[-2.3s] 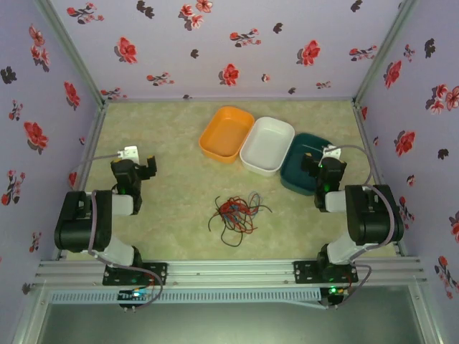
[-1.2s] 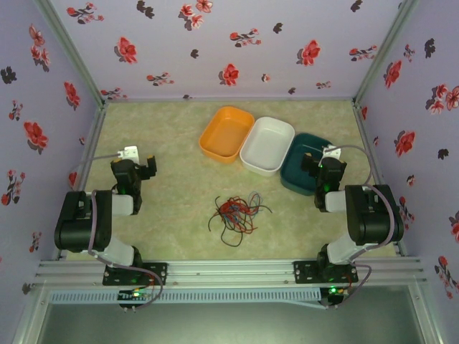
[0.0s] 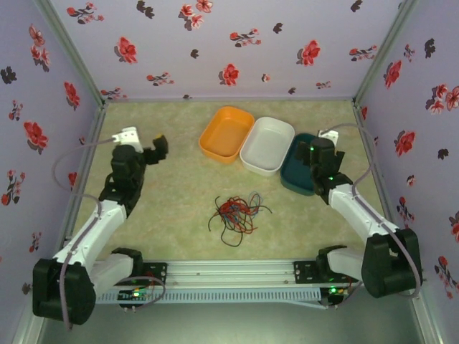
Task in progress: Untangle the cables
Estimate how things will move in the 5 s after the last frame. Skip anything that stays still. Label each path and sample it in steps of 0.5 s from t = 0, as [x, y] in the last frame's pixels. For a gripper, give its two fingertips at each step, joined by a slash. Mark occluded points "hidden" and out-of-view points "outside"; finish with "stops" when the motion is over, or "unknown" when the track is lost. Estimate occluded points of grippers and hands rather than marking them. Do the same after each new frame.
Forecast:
tangled cable bundle: [237, 215] [237, 215] [237, 215] [237, 214] [235, 209] [232, 196] stops
red cable: [235, 211] [235, 211] [235, 211] [236, 211] [232, 205] [229, 185] [229, 176] [237, 155] [252, 140] [281, 137] [310, 133]
red cable: [237, 212] [237, 212] [237, 212] [238, 212] [236, 206] [234, 191] stops
red cable: [241, 217] [241, 217] [241, 217] [241, 217] [239, 212] [237, 196] stops
robot's left gripper: [132, 141]/[159, 136] [188, 185]/[211, 188] [203, 204]/[222, 210] [213, 208]/[227, 212] [211, 199]/[219, 200] [203, 181]/[221, 182] [200, 170]/[221, 173] [206, 170]/[225, 172] [212, 173]/[224, 175] [213, 175]/[224, 177] [210, 174]/[231, 179]
robot's right gripper: [305, 145]/[332, 151] [262, 180]/[283, 180] [243, 194]/[253, 193] [236, 201]/[242, 201] [234, 194]/[235, 194] [229, 166]/[229, 166] [229, 156]/[230, 156] [241, 127]/[241, 127] [258, 114]/[259, 114] [300, 99]/[301, 99] [331, 92]/[332, 92]

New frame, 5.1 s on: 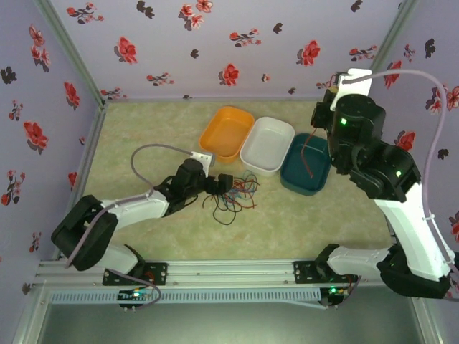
red cable: [316, 133] [321, 148] [312, 161] [300, 161] [301, 162] [304, 164] stops
robot's left gripper: [210, 172]/[231, 177] [203, 164]/[226, 169] [202, 164]/[224, 168] [201, 162]/[224, 167] [200, 164]/[223, 169] [199, 165]/[223, 170] [197, 166]/[221, 169] [195, 167]/[219, 169] [190, 170]/[213, 168] [191, 182]/[213, 178] [192, 183]/[214, 178]
robot's right gripper: [335, 90]/[336, 90] [335, 102]/[336, 102] [327, 117]/[328, 117] [316, 140]/[316, 140] [305, 144]/[306, 144] [307, 155]/[307, 155] [299, 160]/[303, 161] [295, 157]/[304, 161] [261, 162]/[271, 163] [232, 171]/[242, 173] [230, 173]/[240, 174]

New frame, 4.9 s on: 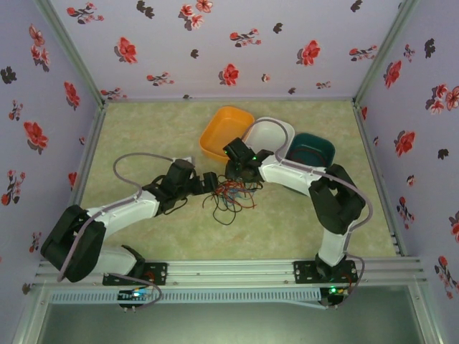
red cable: [235, 189] [235, 189] [235, 188] [234, 185] [233, 181] [233, 177] [234, 172] [235, 163] [239, 154] [245, 145] [260, 138]
robot's left gripper: [192, 183]/[213, 178] [195, 186]/[215, 181] [199, 184]/[216, 180] [201, 184]/[217, 181] [207, 182]/[222, 182] [212, 177]/[224, 179] [212, 180]/[221, 181] [207, 173]/[223, 179] [208, 177]/[228, 185] [204, 171]/[226, 177] [200, 167]/[222, 172]
robot's right gripper: [231, 173]/[241, 174] [230, 174]/[232, 175] [225, 168]/[226, 168] [221, 162]/[222, 162] [216, 153]/[216, 153] [224, 137]/[225, 137] [229, 128]/[230, 127] [235, 119]/[235, 119] [241, 103]/[242, 103] [250, 87]/[251, 87] [268, 84]/[269, 84]

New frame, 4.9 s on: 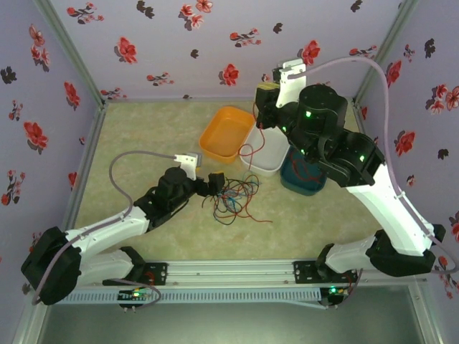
red cable: [252, 140] [292, 140] [308, 150] [304, 159] [301, 165] stops
robot's left gripper: [200, 167]/[222, 172] [199, 169]/[221, 174] [198, 170]/[221, 175] [199, 171]/[222, 175] [199, 173]/[222, 177] [200, 172]/[223, 177] [199, 170]/[223, 174] [197, 171]/[221, 175] [196, 172]/[220, 176] [197, 171]/[221, 172] [206, 182]/[226, 184]
robot's right gripper: [260, 87]/[261, 86] [308, 87]/[309, 87] [329, 106]/[330, 106] [322, 131]/[322, 132] [321, 141]/[322, 142] [317, 147]/[318, 147] [313, 151]/[316, 151] [307, 150]/[320, 151] [300, 139]/[318, 142] [268, 158]/[282, 161] [251, 190]/[260, 192]

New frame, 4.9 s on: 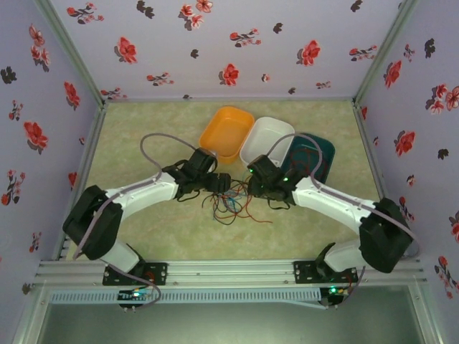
tangled cable bundle: [234, 197] [233, 198] [232, 200] [231, 200] [229, 200] [228, 200] [224, 199] stops
red cable: [246, 201] [246, 201] [246, 201] [245, 201] [244, 200] [243, 199] [243, 193] [245, 177] [249, 161] [256, 151] [268, 146]
robot's left gripper: [205, 180]/[226, 181] [205, 191]/[221, 191] [206, 197]/[218, 195] [208, 196]/[218, 195] [209, 196]/[217, 194] [208, 195]/[212, 194] [203, 195]/[204, 195] [200, 195]/[201, 195] [200, 195]/[201, 195] [200, 195]/[200, 195] [192, 195]/[206, 193]
robot's right gripper: [254, 187]/[263, 189] [244, 196]/[250, 198] [240, 199]/[247, 200] [242, 202]/[248, 204] [242, 203]/[248, 205] [244, 199]/[245, 199] [243, 185]/[243, 185] [249, 155]/[249, 155] [257, 134]/[258, 134] [269, 111]/[269, 111] [281, 93]/[282, 93]

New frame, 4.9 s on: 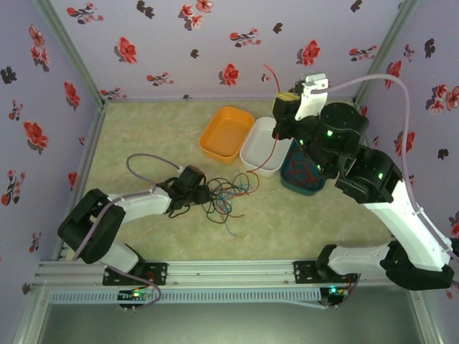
red cable: [264, 147] [285, 142] [306, 138] [313, 139] [312, 143] [311, 147] [306, 154] [302, 161] stops
robot's left gripper: [195, 195]/[205, 193] [182, 193]/[206, 190] [177, 185]/[202, 182] [171, 178]/[196, 176] [170, 178]/[196, 176] [170, 179]/[196, 176] stops
robot's right gripper: [278, 96]/[279, 96] [307, 77]/[308, 77] [330, 62]/[331, 62] [353, 59]/[354, 59] [352, 78]/[353, 78] [337, 105]/[338, 105] [329, 121]/[329, 121] [320, 137]/[320, 137] [311, 152]/[312, 153] [315, 153]/[316, 153] [316, 155]/[316, 155]

